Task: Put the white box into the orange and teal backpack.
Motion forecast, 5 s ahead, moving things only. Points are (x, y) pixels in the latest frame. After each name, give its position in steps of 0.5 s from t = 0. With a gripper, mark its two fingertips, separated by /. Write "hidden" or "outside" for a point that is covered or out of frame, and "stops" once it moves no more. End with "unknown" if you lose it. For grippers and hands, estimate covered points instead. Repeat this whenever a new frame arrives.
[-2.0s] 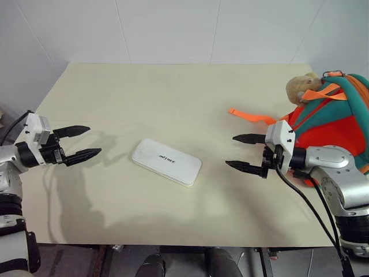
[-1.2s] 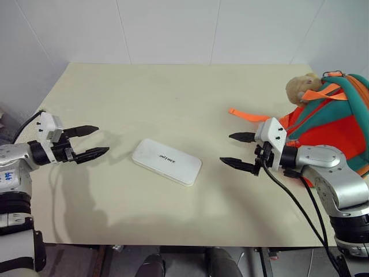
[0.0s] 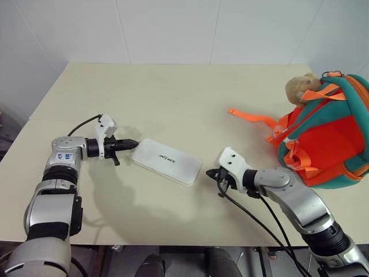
white box: (167, 162) (167, 162) (169, 166) (175, 173) (181, 179) stops
left gripper: (138, 143)/(139, 144) (137, 148)/(138, 149) (135, 158)/(136, 159) (139, 177)/(140, 178) (143, 186)/(144, 188) (142, 181)/(142, 183) (137, 175)/(138, 176) (118, 152)/(125, 157) (117, 143)/(130, 150) (120, 148)/(129, 150) (125, 155)/(134, 157)
right gripper: (206, 172)/(206, 173) (201, 170)/(200, 171) (204, 168)/(204, 170) (212, 170)/(211, 171) (217, 173)/(216, 174) (216, 177)/(216, 178) (217, 175)/(216, 177) (230, 152)/(225, 165) (232, 144)/(223, 166) (234, 148)/(223, 168) (224, 164)/(213, 179)

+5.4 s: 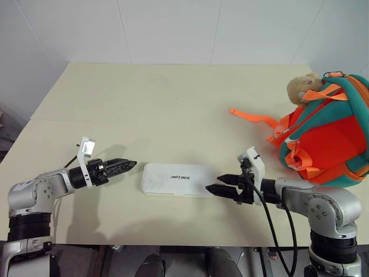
white box: (179, 180) (179, 180) (180, 181) (180, 181) (180, 181) (181, 179) (179, 178) (178, 177) (179, 178) (181, 176) (180, 166)
left gripper: (129, 161)/(137, 163) (139, 164)/(146, 166) (142, 175)/(149, 176) (143, 176)/(150, 176) (145, 174)/(150, 173) (149, 174)/(155, 172) (152, 174)/(159, 171) (156, 173)/(163, 170) (152, 179)/(156, 176) (152, 177)/(157, 174) (150, 166)/(155, 163)
right gripper: (217, 178)/(205, 188) (215, 177)/(202, 185) (215, 175)/(202, 184) (216, 175)/(203, 184) (216, 176)/(203, 185) (216, 175)/(203, 184) (215, 175)/(202, 184) (214, 174)/(201, 184) (214, 174)/(201, 184) (216, 171)/(202, 181) (218, 170)/(205, 181)

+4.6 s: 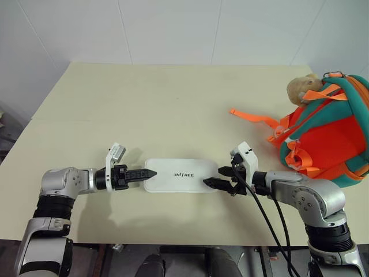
white box: (181, 175) (179, 163) (170, 154) (175, 134) (178, 125) (178, 138) (176, 141) (175, 142) (174, 143) (163, 137) (146, 129)
orange and teal backpack: (330, 134) (330, 134) (330, 134) (334, 136) (334, 136) (333, 134) (332, 132) (330, 130) (327, 127) (314, 121) (288, 118)
tan plush hamster zipper charm: (304, 89) (304, 89) (304, 89) (312, 91) (310, 91) (309, 90) (309, 88) (308, 86) (308, 84) (280, 85) (243, 94)
left gripper: (152, 176)/(157, 173) (150, 163)/(155, 160) (141, 155)/(146, 152) (142, 140)/(146, 135) (142, 133)/(147, 127) (141, 142)/(146, 137) (140, 145)/(145, 140) (139, 146)/(144, 141) (138, 147)/(144, 142) (129, 143)/(134, 138) (115, 136)/(119, 130)
right gripper: (217, 170)/(203, 181) (218, 170)/(206, 181) (231, 157)/(216, 168) (261, 147)/(238, 158) (313, 142)/(281, 149) (316, 137)/(287, 141) (309, 132)/(285, 136) (300, 124)/(284, 128) (292, 117)/(283, 121) (259, 113)/(254, 115) (227, 122)/(223, 125)

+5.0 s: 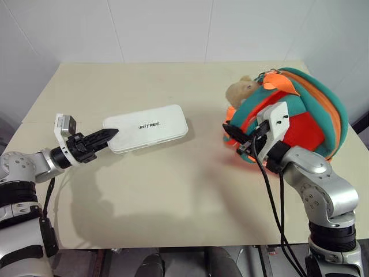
white box: (146, 129) (145, 125) (141, 125) (137, 124) (136, 114) (145, 109) (167, 121) (199, 128) (231, 134) hidden hidden
orange and teal backpack: (288, 118) (262, 133) (255, 156) (254, 154) (252, 151) (252, 150) (253, 148) (252, 147) (252, 145) stops
tan plush hamster zipper charm: (243, 94) (206, 122) (206, 160) (209, 159) (210, 155) (211, 155) (211, 154) (207, 152) (203, 150) (202, 147) (197, 144)
left gripper: (115, 136)/(119, 130) (113, 132)/(117, 126) (110, 131)/(114, 125) (104, 128)/(108, 125) (99, 115)/(104, 117) (102, 107)/(109, 116) (124, 114)/(130, 127) (161, 118)/(164, 132) (198, 122)/(197, 137) (211, 123)/(209, 136) (219, 129)/(215, 142)
right gripper: (227, 122)/(223, 125) (205, 156)/(201, 163) (229, 209)/(226, 216) (232, 201)/(231, 208) (230, 194)/(229, 199) (229, 189)/(228, 194) (227, 186)/(225, 192) (223, 184)/(221, 190) (219, 183)/(217, 188) (216, 181)/(214, 187) (214, 178)/(211, 184)

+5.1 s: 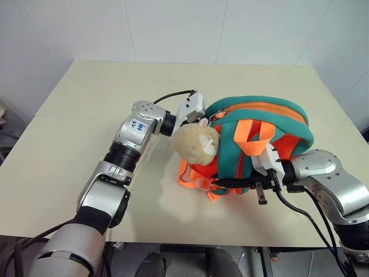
orange and teal backpack: (250, 143) (251, 140) (247, 138) (245, 138) (244, 138) (242, 136) (238, 131) (235, 128) (234, 131) stops
tan plush hamster zipper charm: (195, 143) (190, 134) (197, 138) (198, 141) (200, 142) (190, 134) (173, 118) (160, 114) (157, 126) (154, 143) (157, 152)
left gripper: (220, 132)/(216, 144) (185, 106)/(181, 134) (179, 111)/(176, 142) (189, 119)/(192, 153) (197, 128)/(202, 158) (186, 123)/(193, 145) (166, 109)/(170, 124) (153, 107)/(157, 118) (150, 115)/(154, 129) (147, 130)/(150, 144) (154, 140)/(156, 153)
right gripper: (213, 177)/(211, 183) (212, 174)/(210, 181) (212, 171)/(210, 178) (211, 171)/(209, 177) (210, 170)/(208, 176) (211, 168)/(209, 174) (212, 165)/(211, 170) (213, 161)/(212, 167) (210, 164)/(209, 170) stops

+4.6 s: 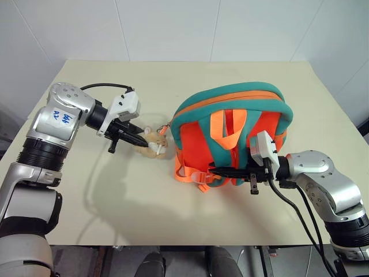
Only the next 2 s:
orange and teal backpack: (231, 130) (232, 130) (234, 130) (237, 133) (241, 137)
tan plush hamster zipper charm: (151, 144) (159, 154) (165, 159) (167, 153) (168, 146)
left gripper: (145, 132)/(148, 145) (156, 142)/(158, 155) (163, 147)/(164, 163) (161, 142)/(161, 164) (150, 136)/(151, 159)
right gripper: (210, 164)/(209, 170) (210, 164)/(208, 170) (210, 162)/(208, 170) (223, 155)/(216, 172) (248, 147)/(232, 174)

